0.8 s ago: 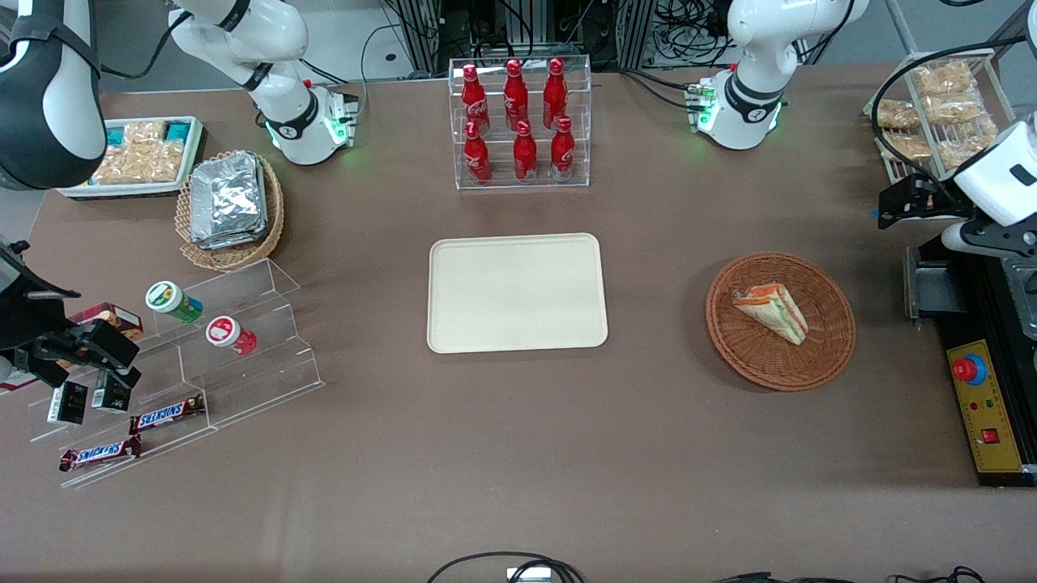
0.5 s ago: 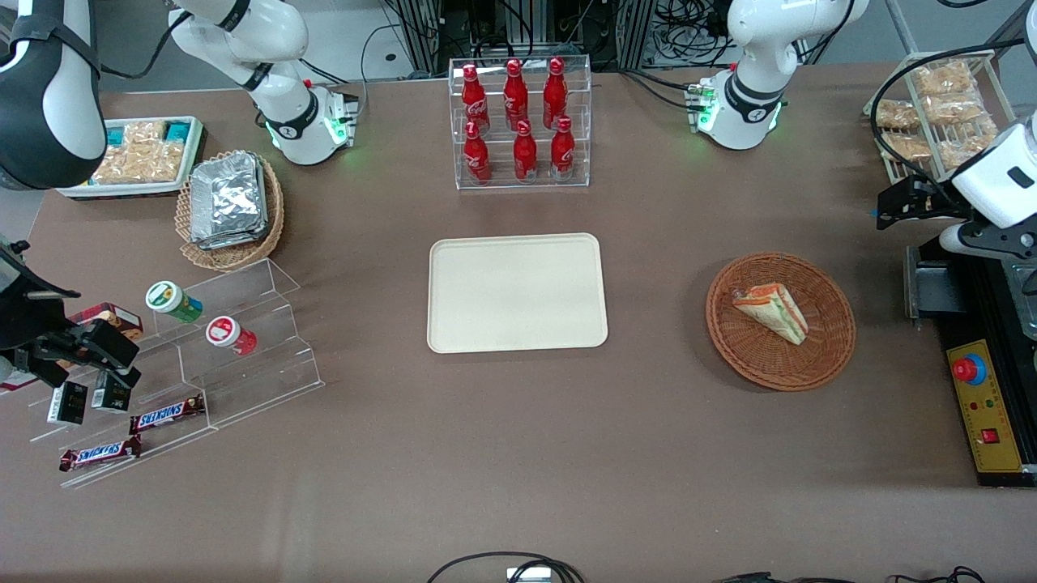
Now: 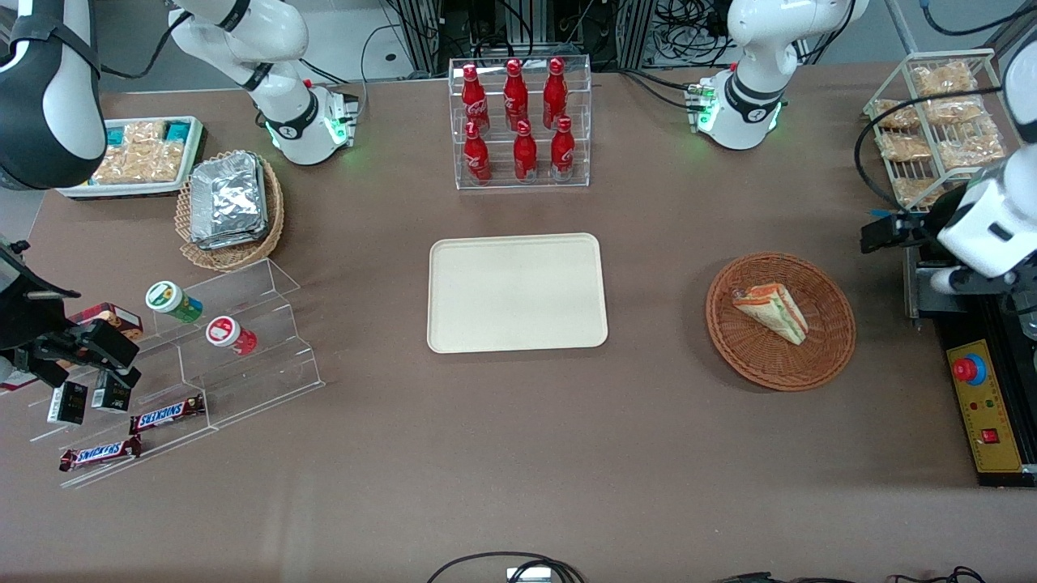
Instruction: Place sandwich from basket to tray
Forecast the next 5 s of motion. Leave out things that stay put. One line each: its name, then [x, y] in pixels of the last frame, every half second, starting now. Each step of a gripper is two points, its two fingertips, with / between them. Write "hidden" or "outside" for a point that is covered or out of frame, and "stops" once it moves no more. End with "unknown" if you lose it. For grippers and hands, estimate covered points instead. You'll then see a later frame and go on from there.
wrapped triangular sandwich: [773, 311] [773, 311] [773, 311] [773, 311] [773, 311] [773, 312] [775, 313] [777, 314] [780, 314] [737, 310] [683, 299]
gripper: [866, 248]/[930, 246] [826, 284]/[880, 275] [803, 298]/[851, 283] [786, 300]/[826, 281] [766, 305]/[800, 282] [758, 308]/[790, 284] [760, 311]/[790, 289] [772, 315]/[783, 306] [790, 308]/[798, 302] [733, 302]/[742, 298] [671, 281]/[681, 279]

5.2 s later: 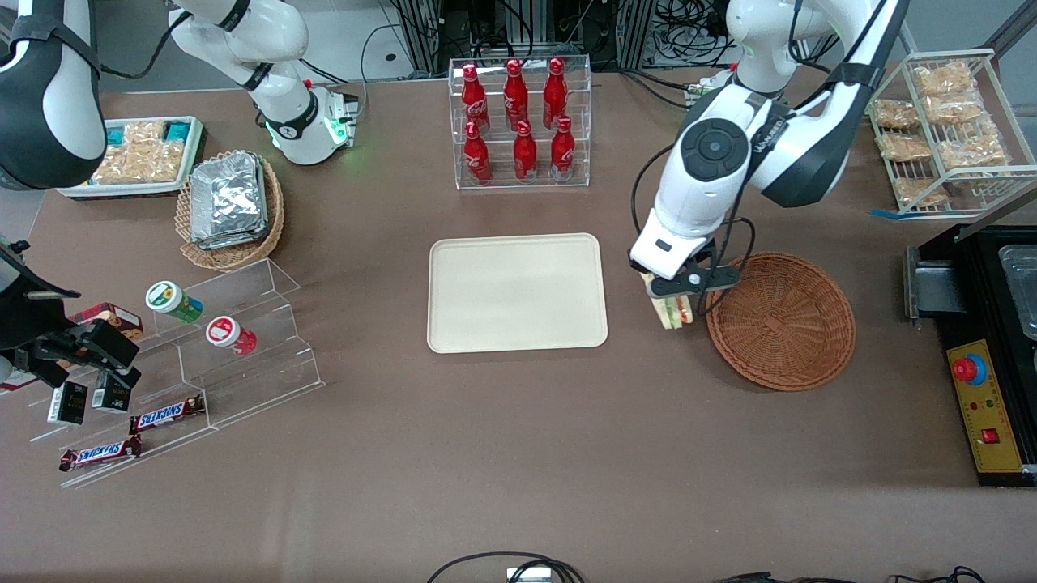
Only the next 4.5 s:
wrapped triangular sandwich: [666, 295] [610, 285] [581, 285] [570, 285] stops
gripper: [656, 275]/[666, 274] [597, 260]/[605, 260] [572, 271]/[579, 272] [565, 276]/[571, 277] [551, 275]/[582, 275] [556, 307]/[600, 301] [630, 351]/[675, 329] [708, 361]/[752, 331] [756, 341]/[807, 316] [850, 280]/[910, 265]

